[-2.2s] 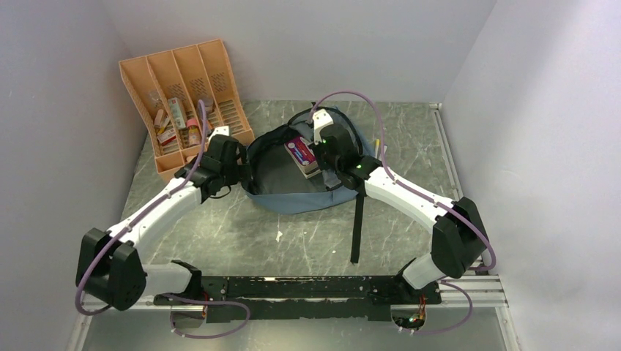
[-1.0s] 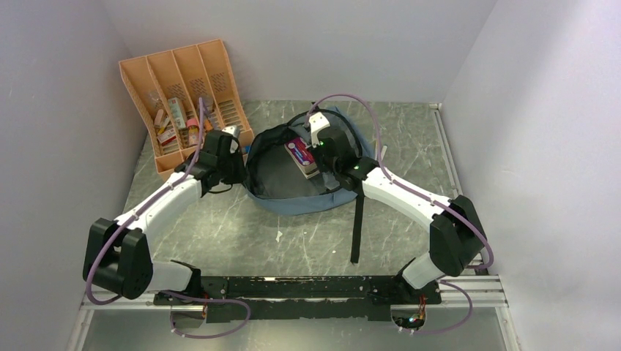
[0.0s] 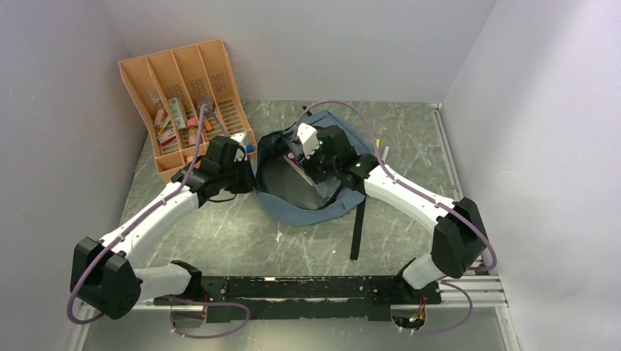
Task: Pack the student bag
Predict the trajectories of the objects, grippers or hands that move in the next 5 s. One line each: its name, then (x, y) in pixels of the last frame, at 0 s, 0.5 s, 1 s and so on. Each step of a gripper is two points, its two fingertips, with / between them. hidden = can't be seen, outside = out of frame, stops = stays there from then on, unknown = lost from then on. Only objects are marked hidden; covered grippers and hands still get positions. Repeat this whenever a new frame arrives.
robot's left gripper: (259, 186)/(259, 186) (258, 186)/(258, 186) (258, 186)/(258, 186) (258, 186)/(258, 186) (258, 186)/(258, 186) (259, 186)/(259, 186) (259, 186)/(259, 186) (259, 186)/(259, 186) (259, 186)/(259, 186) (259, 186)/(259, 186) (246, 173)/(261, 172)
robot's right gripper: (306, 172)/(312, 164) (331, 143)/(348, 139) (340, 151)/(357, 152) (339, 154)/(344, 154) (325, 155)/(326, 154) (287, 170)/(287, 169) (269, 194)/(273, 189) (269, 183)/(276, 173) (268, 171)/(271, 169) (264, 175)/(269, 171) (326, 163)/(339, 163)

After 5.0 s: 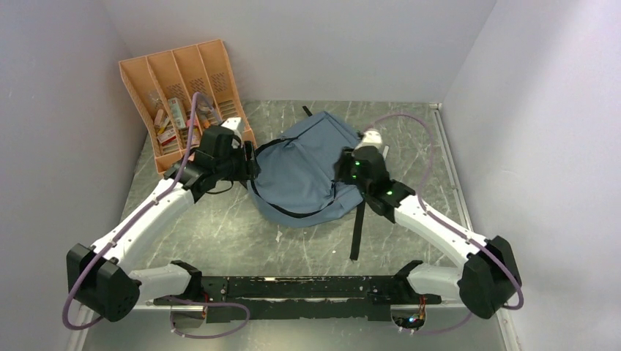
robot's left gripper: (245, 170)/(261, 170) (294, 177)/(309, 182) (323, 193)/(338, 196) (335, 192)/(347, 195) (335, 192)/(347, 194) (334, 192)/(345, 194) (333, 195)/(344, 197) (334, 195)/(341, 196) stops
robot's right gripper: (334, 164)/(346, 165) (352, 184)/(362, 188) (356, 193)/(366, 198) (357, 192)/(367, 198) (357, 194)/(367, 199) (356, 194)/(366, 199) (356, 195)/(366, 199) (356, 194)/(366, 199) (355, 194)/(365, 199) (351, 194)/(364, 202) (346, 188)/(358, 200)

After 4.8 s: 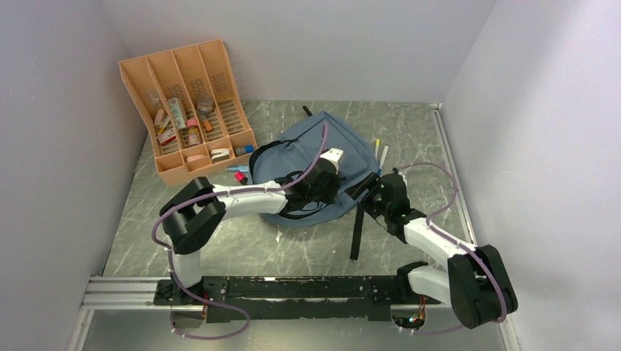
robot's left gripper: (337, 192)/(337, 192) (340, 196)/(340, 196) (342, 199)/(342, 199) (332, 197)/(332, 197) (312, 195)/(312, 195) (285, 188)/(285, 188) (265, 185)/(265, 185) (269, 182)/(269, 182) (269, 185)/(269, 185) stops
robot's right gripper: (347, 190)/(359, 202) (343, 187)/(354, 200) (346, 192)/(348, 194) (348, 192)/(348, 192) (350, 191)/(351, 191) (351, 190)/(351, 191) (350, 189)/(352, 190) (351, 170)/(362, 173) (314, 180)/(326, 172) (286, 205)/(292, 189) (277, 204)/(281, 188)

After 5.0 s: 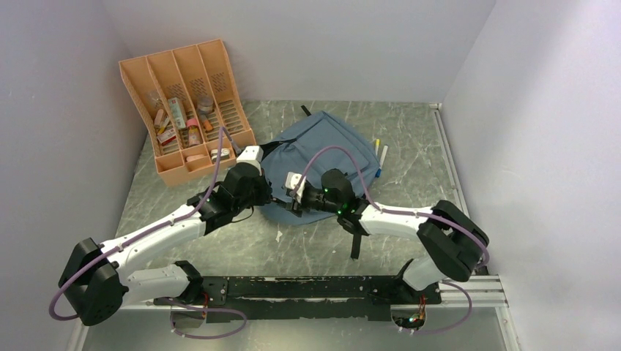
blue backpack: (316, 168) (316, 168) (316, 168) (315, 168) (314, 168) (314, 170) (314, 172) (314, 174) (314, 175) (314, 180) (316, 189)
robot's left gripper: (271, 189)/(271, 189) (271, 188)/(271, 188) (270, 186)/(270, 186) (258, 177)/(258, 177) (248, 159)/(248, 159) (260, 151)/(260, 151) (264, 148)/(264, 148) (265, 150)/(265, 150) (265, 150)/(265, 150) (266, 157)/(266, 157) (269, 167)/(269, 167)
robot's right gripper: (277, 204)/(281, 188) (278, 206)/(280, 195) (281, 201)/(281, 201) (284, 200)/(284, 200) (287, 211)/(287, 210) (292, 227)/(292, 216) (280, 196)/(291, 184) (261, 176)/(276, 170) (267, 176)/(268, 176) (265, 196)/(266, 195) (276, 218)/(276, 218)

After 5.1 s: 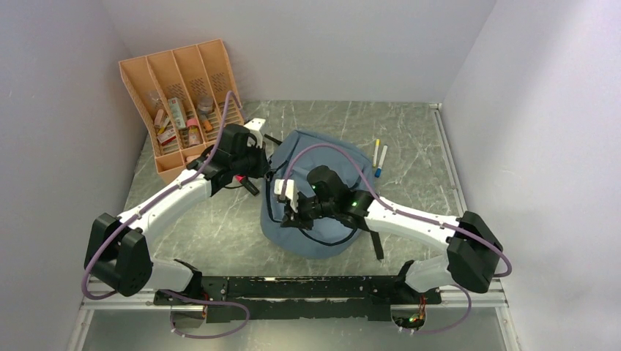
blue backpack: (316, 192) (314, 192) (314, 192) (314, 192) (314, 193) (315, 195) (316, 200) (315, 205) stops
robot's left gripper: (269, 167)/(269, 167) (268, 157)/(268, 157) (269, 157)/(269, 157) (269, 157)/(269, 157) (269, 157)/(269, 157) (269, 160)/(269, 160) (271, 169)/(271, 169) (269, 162)/(274, 163) (253, 153)/(269, 154) (262, 149)/(278, 152) (318, 154)/(333, 163)
robot's right gripper: (281, 225)/(281, 225) (281, 227)/(284, 214) (265, 190)/(276, 187) (256, 183)/(271, 182) (261, 187)/(265, 186) (267, 196)/(268, 196) (267, 209)/(268, 209) (267, 215)/(268, 215) (265, 221)/(273, 213) (313, 171)/(326, 170) (367, 187)/(378, 194)

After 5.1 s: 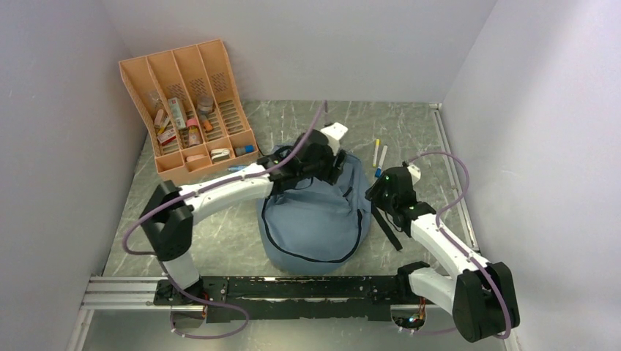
robot's left gripper: (328, 162)/(343, 172) (343, 180)/(356, 191) (345, 185)/(357, 195) (346, 186)/(357, 196) (344, 188)/(354, 198) (342, 188)/(351, 197) (346, 191)/(346, 191) (349, 186)/(349, 186) (346, 188)/(346, 188) stops
robot's right gripper: (368, 191)/(378, 198) (363, 197)/(372, 205) (361, 204)/(370, 211) (361, 204)/(369, 211) (360, 204)/(369, 211) (360, 204)/(369, 211) (360, 204)/(368, 211) (361, 197)/(370, 205) (357, 190)/(369, 200) (351, 191)/(364, 200) (352, 195)/(355, 197)

